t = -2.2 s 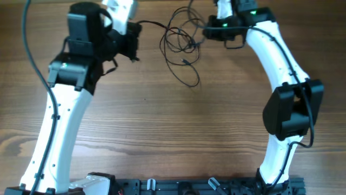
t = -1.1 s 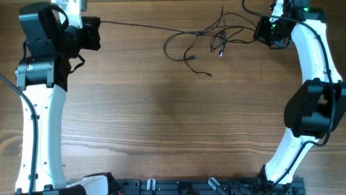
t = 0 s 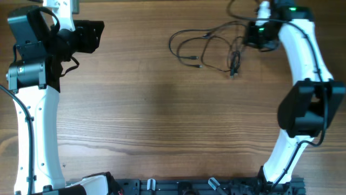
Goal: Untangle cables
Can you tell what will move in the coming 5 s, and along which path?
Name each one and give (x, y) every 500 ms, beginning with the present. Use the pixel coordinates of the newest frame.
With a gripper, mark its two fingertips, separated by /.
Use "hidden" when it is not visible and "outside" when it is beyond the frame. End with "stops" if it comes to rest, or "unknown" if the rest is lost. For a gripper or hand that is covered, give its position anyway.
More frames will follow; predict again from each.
thin black cable: (222, 50) (194, 58) (182, 64) (186, 67) (186, 68) (186, 68) (186, 68) (186, 68) (187, 68) (179, 66) (159, 59)
black USB cable: (207, 44) (180, 50) (167, 56) (170, 61) (171, 62) (171, 62) (171, 62) (171, 62) (171, 62) (166, 59) (155, 52)
black USB cable: (225, 47) (196, 53) (184, 59) (192, 62) (192, 63) (192, 63) (192, 63) (192, 63) (192, 63) (185, 58) (166, 47)
robot's left gripper: (91, 23)/(103, 24) (93, 23)/(105, 25) (100, 24)/(112, 26) (146, 35)/(156, 38) (162, 44)/(173, 48) (180, 61)/(189, 65) (181, 67)/(189, 70) (180, 65)/(187, 68) (188, 72)/(188, 72) (172, 50)/(172, 50) (150, 25)/(150, 25)
robot's right gripper: (242, 43)/(242, 43) (188, 54)/(189, 54) (178, 51)/(192, 47) (208, 38)/(225, 38) (231, 30)/(248, 32) (231, 30)/(249, 31) (229, 32)/(248, 33) (238, 32)/(255, 34) (236, 32)/(253, 35) (234, 34)/(252, 36) (213, 40)/(229, 39)

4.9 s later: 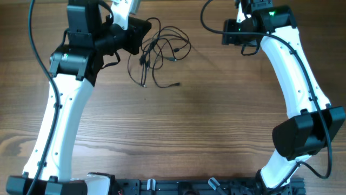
thin black cable: (159, 58) (157, 61) (157, 61) (158, 60) (159, 59) (165, 56) (175, 52) (180, 53) (188, 59) stops
black USB cable: (155, 50) (156, 55) (156, 55) (157, 55) (157, 55) (161, 49) (162, 41) (164, 43) (185, 54) (187, 57) (186, 57)
black USB cable: (165, 46) (167, 50) (167, 50) (167, 50) (168, 49) (176, 46) (191, 41) (203, 42) (219, 49) (217, 52) (214, 52)
robot's left gripper: (150, 25)/(150, 25) (150, 24)/(150, 24) (150, 25)/(150, 25) (150, 26)/(150, 26) (150, 26)/(150, 26) (149, 25)/(149, 25) (114, 18)/(114, 18) (60, 20)/(60, 20) (62, 21)/(66, 20) (108, 22)/(113, 23) (152, 43)/(161, 45)
robot's right gripper: (222, 37)/(239, 38) (193, 51)/(204, 47) (168, 51)/(177, 44) (171, 48)/(184, 42) (173, 46)/(180, 42) (192, 42)/(192, 42) (236, 38)/(236, 38) (262, 45)/(262, 45) (256, 51)/(256, 51) (238, 53)/(238, 53) (229, 53)/(233, 54)

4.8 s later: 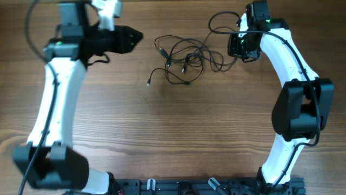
robot's left gripper: (135, 35)/(144, 36) (172, 47)/(181, 50) (173, 52)/(183, 56) (179, 59)/(190, 65) (182, 63)/(192, 70) (181, 56)/(192, 63) (189, 63)/(200, 71) (188, 63)/(198, 72) (191, 47)/(202, 57) (192, 46)/(203, 56) (187, 53)/(197, 63)
robot's right gripper: (229, 53)/(233, 54) (225, 52)/(236, 54) (223, 45)/(238, 47) (219, 43)/(236, 43) stops

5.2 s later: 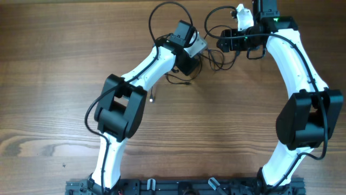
thin black cable: (187, 61) (187, 61) (187, 61) (187, 61) (186, 58) (185, 55) (181, 52) (176, 52) (176, 52) (177, 51) (179, 50)
black USB cable: (188, 61) (188, 61) (188, 61) (189, 61) (190, 61) (191, 61) (189, 53) (184, 48) (184, 48) (185, 47) (194, 46)
black USB cable: (215, 52) (215, 52) (215, 51) (215, 51) (214, 48) (214, 46) (205, 44) (196, 41) (196, 41) (199, 41) (206, 40)
robot's left gripper: (186, 57)/(195, 67) (187, 57)/(195, 66) (191, 57)/(198, 67) (196, 62)/(196, 62) (190, 59)/(190, 59) (191, 38)/(191, 38) (189, 20)/(189, 20) (186, 19)/(186, 19) stops
robot's right gripper: (218, 45)/(236, 43) (218, 45)/(236, 43) (218, 45)/(236, 44) (218, 45)/(236, 44) (220, 45)/(238, 45) (225, 43)/(248, 45) (212, 49)/(229, 48) (196, 53)/(208, 49) (193, 48)/(205, 43) (195, 44)/(199, 43) (208, 41)/(209, 41)

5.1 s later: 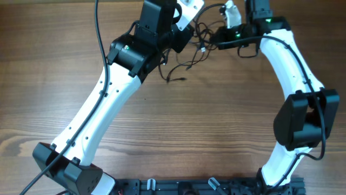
thin black cable: (180, 50) (183, 42) (161, 29) (147, 36) (133, 43) (114, 45) (110, 44) (122, 44) (127, 45) (138, 50) (147, 62)
black USB cable: (196, 45) (219, 42) (225, 41) (233, 42) (242, 43) (243, 43) (229, 47) (211, 57) (207, 65) (201, 64) (201, 64)
black USB cable: (208, 40) (228, 47) (238, 50) (247, 52) (256, 54) (258, 55) (240, 57) (219, 62) (218, 64) (220, 61) (220, 61)
robot's left gripper: (186, 19)/(186, 19) (145, 11)/(145, 11) outside outside (44, 1)/(44, 1) (37, 3)/(38, 3) outside outside (123, 3)/(123, 3) (152, 10)/(152, 10) (150, 7)/(163, 15)
robot's right gripper: (214, 40)/(214, 40) (243, 38)/(244, 38) (253, 39)/(253, 40) (274, 42)/(275, 42) (283, 44)/(283, 44) (281, 43)/(281, 44) (246, 42)/(246, 42) (222, 45)/(224, 45) (219, 44)/(239, 44) (225, 43)/(244, 44) (232, 41)/(251, 44)

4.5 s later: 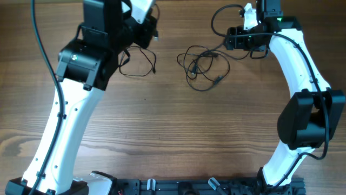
thin black cable: (138, 50) (147, 62) (150, 65) (151, 66) (151, 66) (151, 66) (151, 66) (151, 66) (151, 65) (151, 64) (150, 62)
robot's left gripper: (152, 10)/(152, 10) (150, 7)/(163, 15) (121, 1)/(154, 15) (61, 7)/(96, 9) (68, 16)/(100, 18) (67, 14)/(99, 14) (63, 13)/(95, 13) stops
robot's right gripper: (225, 43)/(244, 44) (232, 41)/(251, 44) (215, 48)/(233, 47) (195, 58)/(212, 53) (174, 73)/(191, 63) (172, 68)/(192, 62) (163, 71)/(184, 68) (164, 74)/(183, 72) (162, 73)/(180, 71) (165, 72)/(177, 72) (172, 71)/(172, 71)

